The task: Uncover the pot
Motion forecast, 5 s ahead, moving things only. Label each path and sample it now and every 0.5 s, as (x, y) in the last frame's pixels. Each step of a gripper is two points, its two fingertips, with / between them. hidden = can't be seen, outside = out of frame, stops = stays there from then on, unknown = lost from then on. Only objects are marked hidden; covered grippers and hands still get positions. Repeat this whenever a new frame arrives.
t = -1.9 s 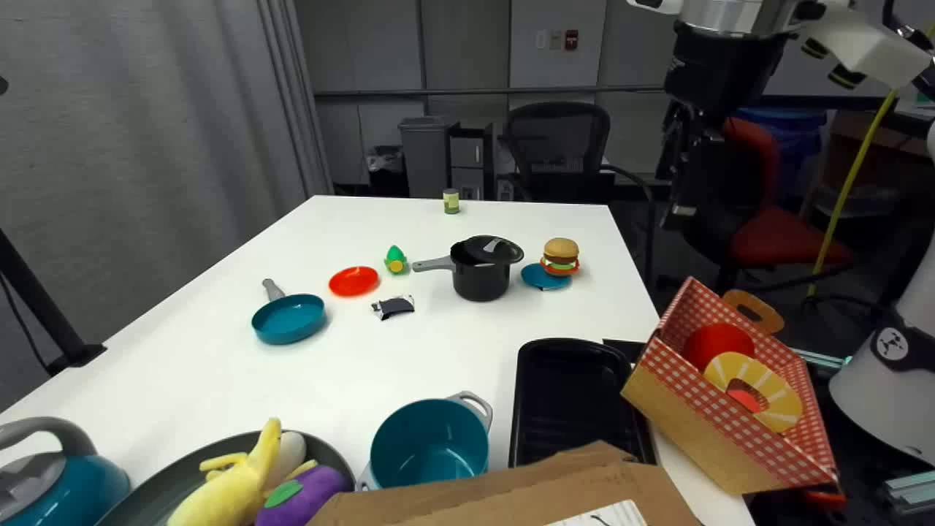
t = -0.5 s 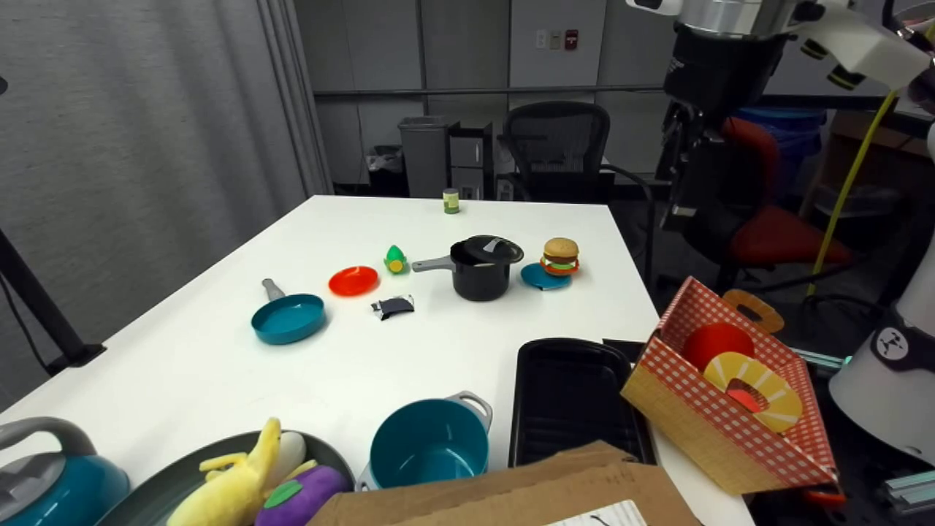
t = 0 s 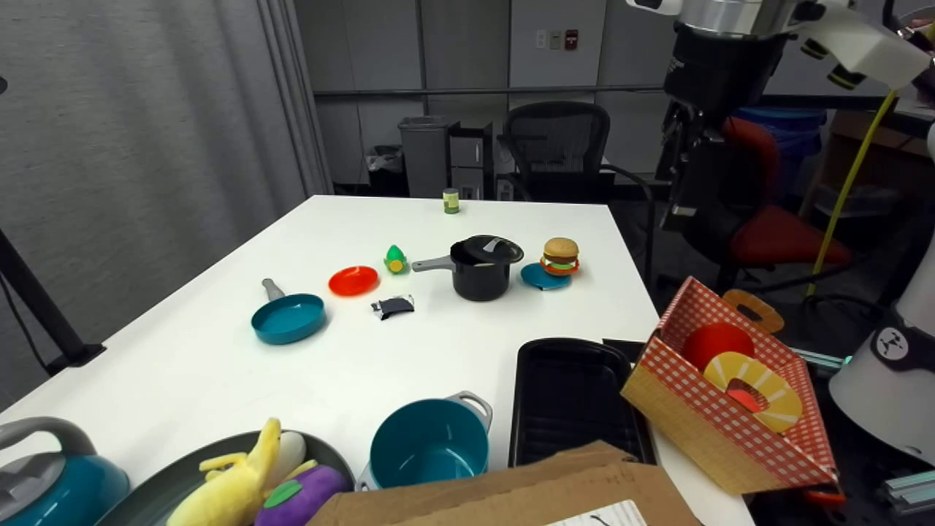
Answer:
gripper: (662, 178)/(669, 225) (662, 178)/(669, 225) (662, 181)/(669, 228) (643, 196)/(648, 243) (595, 203)/(592, 246) (552, 215)/(544, 255) (519, 221)/(507, 259) (506, 218)/(490, 253) (504, 219)/(486, 252) (491, 225)/(473, 258) (485, 239)/(469, 274)

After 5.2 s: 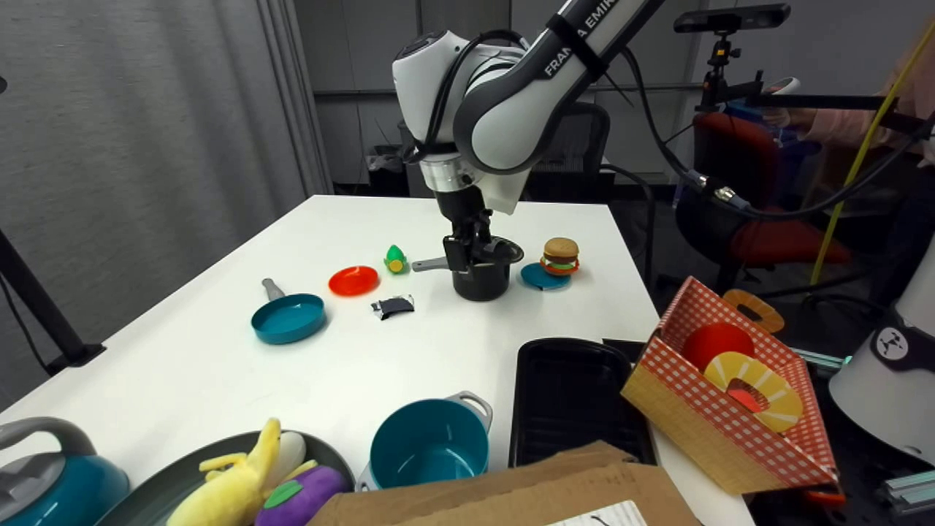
gripper: (485, 242)/(471, 276) (485, 239)/(472, 273) (497, 221)/(483, 253) (509, 228)/(496, 259) (495, 227)/(486, 258) (490, 230)/(485, 261) (500, 234)/(496, 266) (509, 231)/(505, 262) (506, 231)/(503, 263) (502, 237)/(503, 270) (494, 237)/(498, 272)

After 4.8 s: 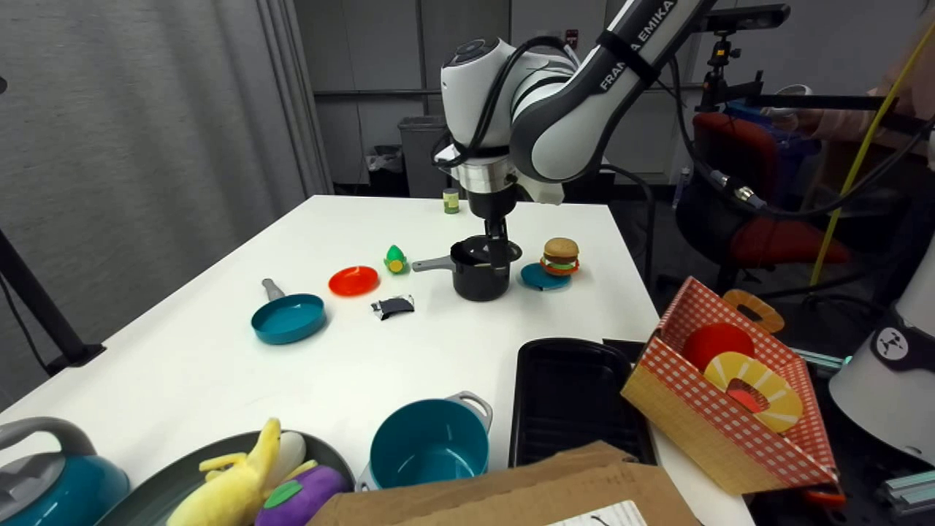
gripper: (498, 236)/(501, 271) (488, 237)/(493, 273) (478, 235)/(483, 272) (478, 237)/(483, 274) (483, 235)/(490, 272) (484, 238)/(488, 264) (484, 247)/(485, 252) (483, 249)/(483, 250) (486, 252)/(486, 252) (493, 251)/(493, 251) (499, 249)/(499, 250)

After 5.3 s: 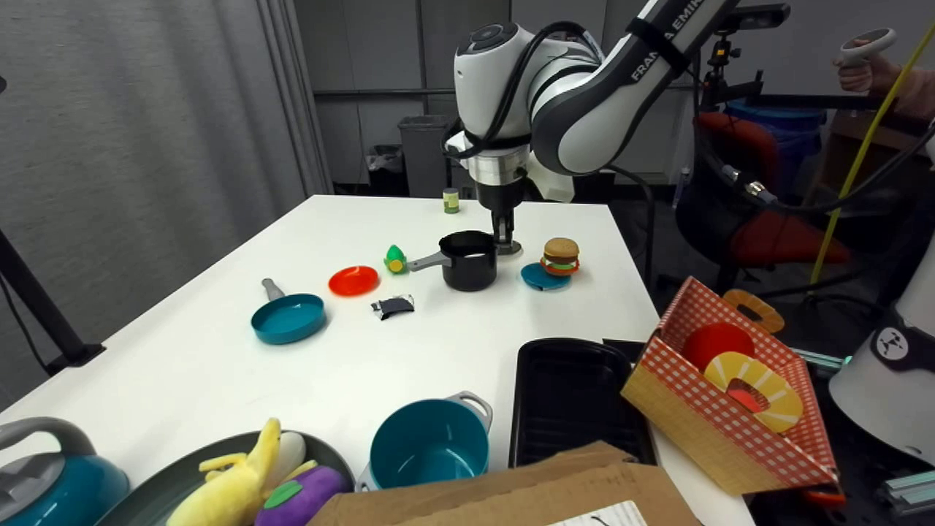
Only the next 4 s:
gripper: (505, 249)/(505, 249) (536, 247)/(536, 248) (650, 272)/(651, 272) (690, 257)/(719, 266) (712, 235)/(810, 250) (723, 221)/(843, 239) stops

